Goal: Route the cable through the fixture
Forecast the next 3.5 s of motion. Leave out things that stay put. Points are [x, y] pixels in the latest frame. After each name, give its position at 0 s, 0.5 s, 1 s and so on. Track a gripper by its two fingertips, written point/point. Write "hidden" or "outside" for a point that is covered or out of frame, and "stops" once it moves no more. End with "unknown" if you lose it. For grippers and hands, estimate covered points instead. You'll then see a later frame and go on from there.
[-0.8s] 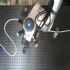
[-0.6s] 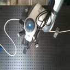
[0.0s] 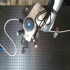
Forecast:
robot's right gripper: [32, 30]/[33, 29] [32, 30]/[33, 29] [33, 28]/[33, 27] [33, 26]/[33, 26] [33, 28]/[34, 27] [34, 28]/[34, 28] [34, 28]/[34, 28] [33, 29]/[34, 28]

